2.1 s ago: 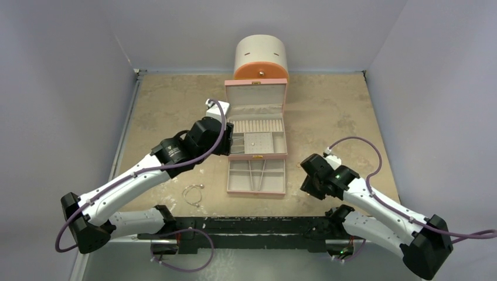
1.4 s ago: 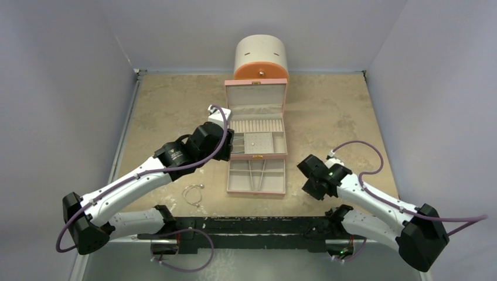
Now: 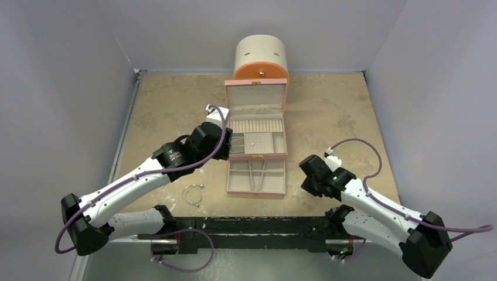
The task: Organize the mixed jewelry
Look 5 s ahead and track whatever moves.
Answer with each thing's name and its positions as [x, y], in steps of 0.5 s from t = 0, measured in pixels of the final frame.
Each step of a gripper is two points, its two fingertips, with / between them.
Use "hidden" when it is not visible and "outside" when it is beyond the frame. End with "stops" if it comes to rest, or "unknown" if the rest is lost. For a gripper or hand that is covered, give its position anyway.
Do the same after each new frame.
small stud earring: hidden hidden hidden [260, 168] [257, 168] [253, 167] [250, 167] [250, 169] [249, 171] [249, 176] [250, 178]
robot's left gripper: [218, 142]/[229, 145] [219, 142]/[230, 145] [227, 145]/[240, 147] [246, 152]/[254, 150] [253, 153]/[255, 151] [252, 159]/[251, 158] [251, 161]/[250, 160] [251, 163]/[250, 162] [251, 167]/[250, 167] stops
robot's right gripper: [305, 187]/[305, 187] [286, 169]/[286, 169] [267, 164]/[267, 164] [262, 169]/[262, 169] [258, 170]/[258, 170] [255, 168]/[255, 168] [252, 169]/[252, 169] [252, 170]/[252, 170] [252, 172]/[252, 172] [251, 176]/[251, 176] [252, 179]/[252, 179]

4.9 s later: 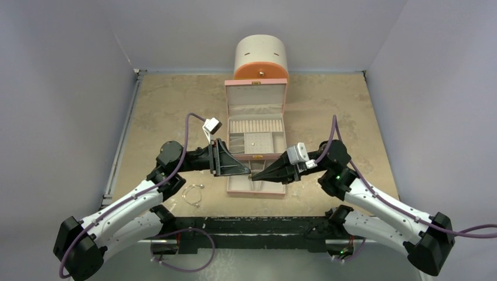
robot's left gripper: [250, 170]/[249, 170] [254, 177]/[252, 177] [254, 178]/[253, 178] [255, 179]/[253, 179] [255, 179]/[254, 179] [254, 181]/[254, 181] [254, 180]/[253, 180] stops

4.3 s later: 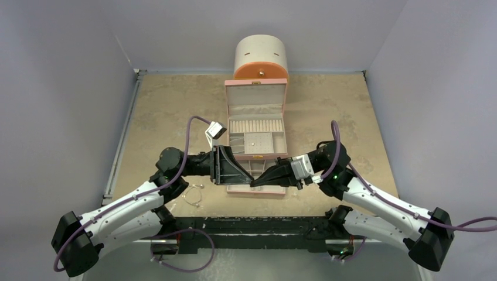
small stud earring: [251, 183] [251, 183] [251, 183] [251, 183] [254, 180] [256, 177] [242, 166] [235, 158] [232, 154] stops
robot's left gripper: [253, 179]/[251, 180] [252, 180]/[249, 181] [251, 181]/[250, 181] [251, 181]/[250, 182] [253, 180]/[252, 181] [255, 174]/[255, 174] [239, 161]/[240, 162] [233, 154]/[234, 156] stops
robot's right gripper: [251, 185]/[251, 185] [249, 183]/[249, 183] [251, 184]/[251, 184] [251, 184]/[251, 184] [256, 188]/[255, 182] [263, 183]/[263, 175] [257, 169]/[259, 163] [246, 153]/[248, 152] [236, 149]/[237, 150] stops

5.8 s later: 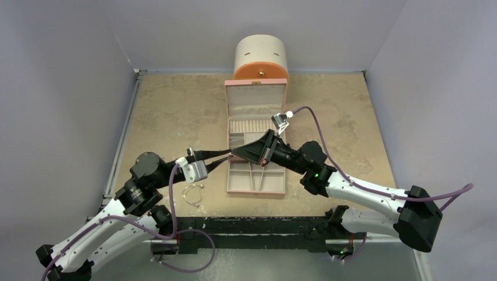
small stud earring: [231, 153] [231, 152] [231, 152] [233, 158] [235, 164] [238, 170] [238, 174] [239, 176] [239, 173] stops
robot's left gripper: [232, 152]/[233, 154] [232, 151]/[233, 153] [232, 150]/[233, 153] [226, 153]/[230, 164] [224, 156]/[229, 168] [240, 166]/[241, 175] stops
robot's right gripper: [232, 151]/[232, 151] [232, 151]/[232, 151] [231, 151]/[231, 151] [241, 157]/[241, 157] [248, 163]/[248, 163] [239, 169]/[239, 169] [239, 173]/[239, 173] [239, 178]/[239, 178] [241, 171]/[241, 171] stops

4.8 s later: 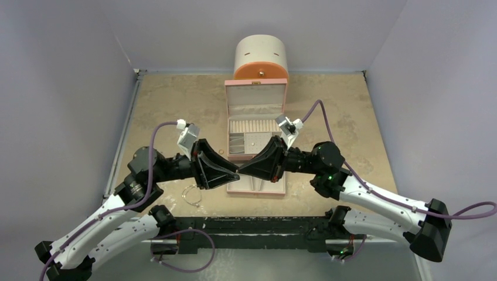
robot's left gripper: [240, 169]/[240, 175] [241, 172]/[241, 174] [242, 173]/[242, 174] [245, 168]/[245, 169] [249, 158]/[250, 159] [248, 150]/[249, 151] stops
robot's right gripper: [239, 169]/[239, 169] [240, 170]/[240, 170] [244, 171]/[244, 169] [257, 170]/[257, 165] [269, 166]/[271, 162] [281, 167]/[283, 164] stops

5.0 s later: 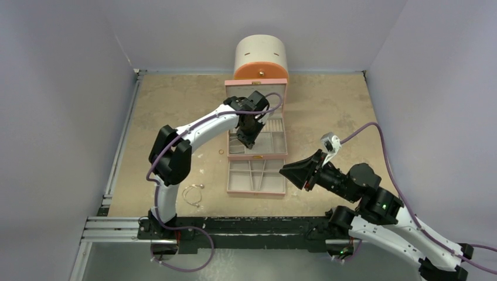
robot's left gripper: [250, 147]/[251, 148] [248, 144]/[253, 146] [244, 131]/[249, 134] [229, 131]/[234, 133] [211, 137]/[217, 140] stops
robot's right gripper: [279, 169]/[282, 166] [279, 170]/[281, 166] [274, 168]/[277, 166] [263, 165]/[267, 163] [247, 148]/[253, 147] [245, 142]/[250, 142] [246, 143]/[250, 144] [248, 142]/[251, 142] [247, 143]/[250, 144] stops

